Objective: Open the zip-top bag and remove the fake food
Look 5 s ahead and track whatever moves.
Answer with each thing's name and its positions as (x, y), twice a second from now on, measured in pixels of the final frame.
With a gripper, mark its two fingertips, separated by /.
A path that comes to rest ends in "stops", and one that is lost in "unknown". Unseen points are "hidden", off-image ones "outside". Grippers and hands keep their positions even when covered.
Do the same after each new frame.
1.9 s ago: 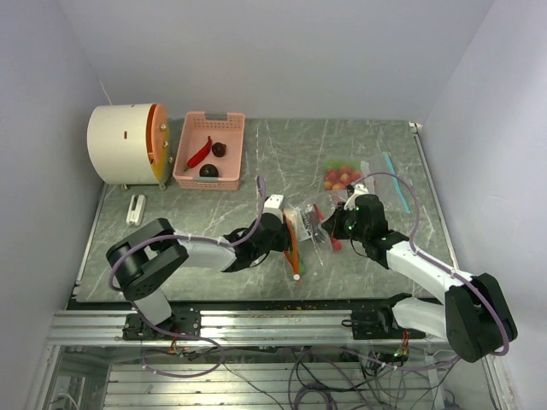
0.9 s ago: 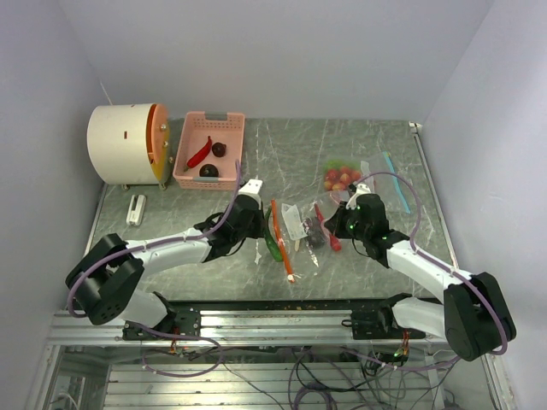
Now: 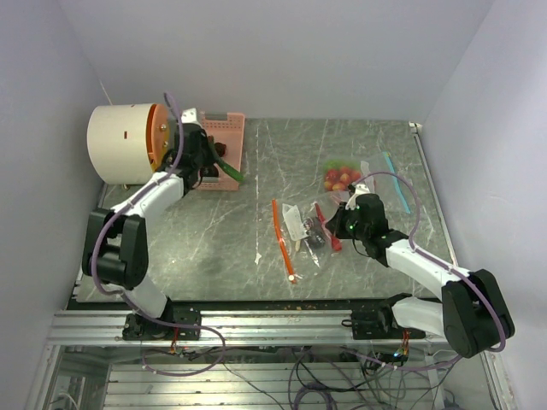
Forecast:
clear zip-top bag with orange zipper: (306, 237) (308, 237) (310, 236) (310, 236) stops
robot's left gripper: (212, 153)/(214, 153) (197, 145)/(210, 141) (211, 156)/(228, 153) (241, 221)/(254, 220) (262, 236)/(272, 235) (279, 237)/(285, 237) (288, 239)/(291, 239) (297, 238)/(304, 238) (300, 237)/(310, 238) (306, 236)/(307, 236) (287, 233)/(288, 234)

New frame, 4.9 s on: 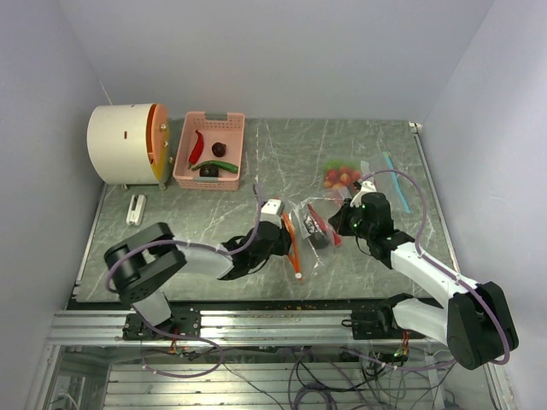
robot's left gripper: (290, 235)/(291, 235) (238, 213)/(239, 213) (207, 166)/(208, 166) (210, 148)/(214, 147) (198, 155)/(220, 148) (212, 189)/(237, 187) (228, 219)/(252, 222) (261, 237)/(274, 240) (283, 239)/(283, 239) (290, 239)/(290, 239) (300, 234)/(306, 236)

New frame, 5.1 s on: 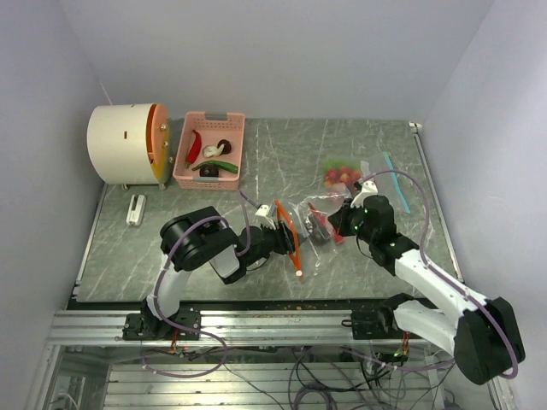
black round toy fruit: (320, 236) (320, 238) (316, 241) (311, 245) (307, 247) (305, 246) (300, 240) (291, 230) stops
robot's left gripper: (298, 235)/(307, 237) (300, 234)/(313, 238) (299, 234)/(313, 238) (300, 233)/(315, 237) (301, 237)/(314, 240) (298, 246)/(308, 250) (301, 247)/(308, 247) (291, 261)/(292, 261) (290, 255)/(297, 256) (283, 249)/(283, 249) (289, 248)/(289, 248)
robot's right gripper: (329, 217)/(329, 217) (327, 227)/(328, 227) (318, 230)/(319, 230) (313, 234)/(313, 234) (310, 236)/(310, 236) (314, 229)/(315, 229) (317, 229)/(317, 229) (324, 222)/(324, 222) stops

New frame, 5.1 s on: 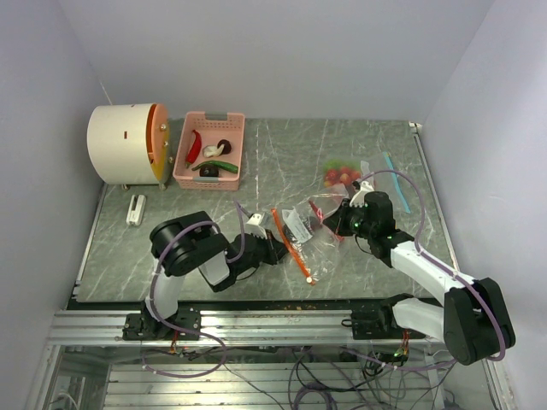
robot's left gripper: (290, 247)/(290, 247) (287, 247)/(290, 248) (284, 244)/(293, 245) (283, 230)/(294, 232) (282, 224)/(299, 228) (290, 218)/(307, 226) (291, 225)/(305, 233) (280, 225)/(294, 234) (236, 198)/(255, 200) (207, 158)/(227, 156) (188, 149)/(205, 145)

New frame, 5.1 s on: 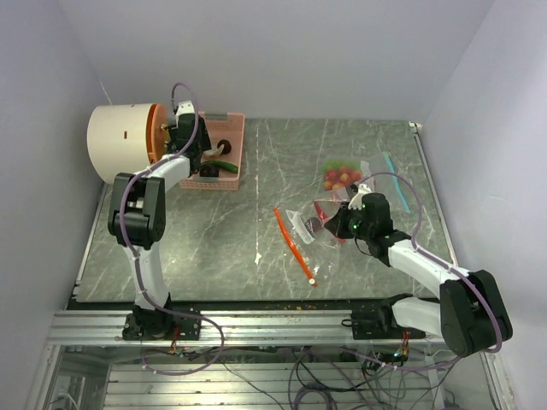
robot's left gripper: (185, 144)/(203, 141) (191, 143)/(215, 140) (247, 198)/(262, 199) (270, 259)/(279, 261) (290, 257)/(294, 257) (281, 263)/(282, 263) (286, 258)/(287, 257) (287, 243)/(291, 243) (292, 233)/(303, 232) (297, 231)/(305, 231) (302, 234)/(302, 234)
robot's right gripper: (325, 224)/(326, 224) (327, 226)/(327, 226) (325, 226)/(326, 226) (326, 223)/(327, 223) (327, 223)/(328, 223) (327, 224)/(327, 224) (327, 224)/(328, 224) (327, 225)/(328, 225) (326, 222)/(326, 222) (327, 224)/(328, 224) (332, 215)/(354, 218)

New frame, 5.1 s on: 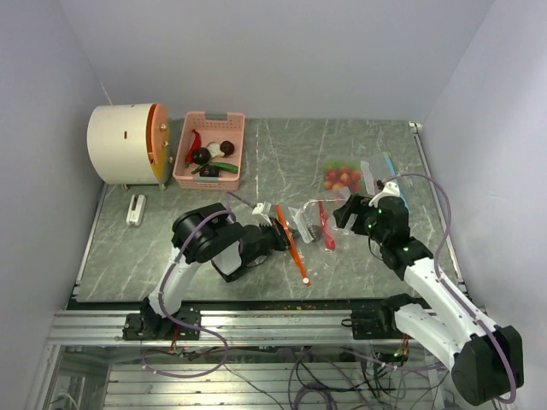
small dark purple toy fruit: (314, 231) (312, 231) (309, 230) (309, 237) (300, 233) (295, 229) (293, 226) (294, 226) (296, 223) stops
slim red toy chili: (326, 226) (324, 225) (320, 223) (316, 222) (315, 222) (311, 224) (308, 225) (308, 224) (311, 224) stops
robot's left gripper: (302, 234)/(302, 234) (304, 237)/(304, 237) (307, 238)/(308, 238) (309, 234)/(318, 237) (306, 233)/(309, 233) (291, 237)/(291, 237) (285, 236)/(287, 236) (296, 227)/(301, 228) (295, 217)/(308, 221) (291, 218)/(305, 221) (296, 212)/(311, 215)
robot's right gripper: (335, 212)/(358, 216) (337, 217)/(345, 219) (327, 228)/(328, 228) (321, 231)/(321, 231) stops

